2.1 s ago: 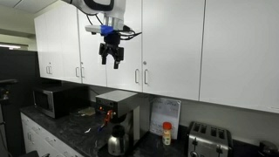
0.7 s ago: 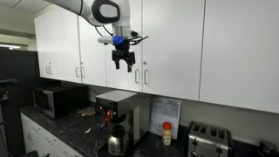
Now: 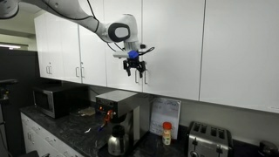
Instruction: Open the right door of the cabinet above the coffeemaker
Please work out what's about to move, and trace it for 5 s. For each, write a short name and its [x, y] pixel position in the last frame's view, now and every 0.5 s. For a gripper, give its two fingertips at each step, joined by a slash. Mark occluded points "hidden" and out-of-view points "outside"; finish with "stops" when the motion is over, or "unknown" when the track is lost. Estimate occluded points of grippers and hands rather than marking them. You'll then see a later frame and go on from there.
white cabinet door with metal handle: [172, 47] [172, 47] [172, 47] [172, 47] [172, 47] [171, 47] [170, 48] [169, 48] [168, 49] stops
gripper: [141, 78]/[130, 76] [147, 76]/[137, 75] [149, 73]/[139, 73] [149, 74]/[144, 74] [147, 73]/[146, 73] [147, 73]/[146, 73] [145, 74]/[143, 74] [142, 74]/[141, 74] [141, 75]/[140, 75] [140, 76]/[139, 76] [141, 78]/[139, 78]

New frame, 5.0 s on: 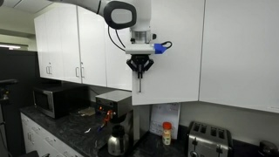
gripper: [141, 78]/[139, 78] [143, 79]/[141, 79] [144, 75]/[132, 73] [141, 69]/[120, 63] [129, 61]/[108, 56] [117, 54]/[95, 47] [107, 51]/[86, 45] [99, 52]/[79, 46] [98, 55]/[79, 51] [112, 64]/[95, 64] [124, 70]/[108, 74]

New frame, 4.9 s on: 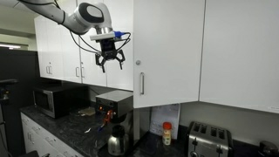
white cabinet door with metal handle: [167, 51] [167, 51] [167, 51] [167, 51] [167, 52] [168, 52] [169, 52] [170, 53] [172, 54] [175, 55] [179, 56]
gripper: [121, 69]/[105, 72] [126, 69]/[112, 76] [125, 68]/[112, 76] [130, 68]/[119, 79] [137, 68]/[127, 80] [140, 67]/[130, 80] [142, 67]/[132, 81] [145, 67]/[135, 81] [149, 66]/[138, 82] [152, 65]/[141, 82] [154, 65]/[142, 82]

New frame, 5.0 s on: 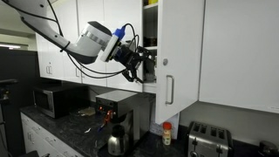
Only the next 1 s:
white cabinet door with metal handle: [179, 56] [183, 57] [186, 57]
gripper: [154, 65]/[142, 82] [138, 72]/[126, 81] [125, 68]/[115, 71]

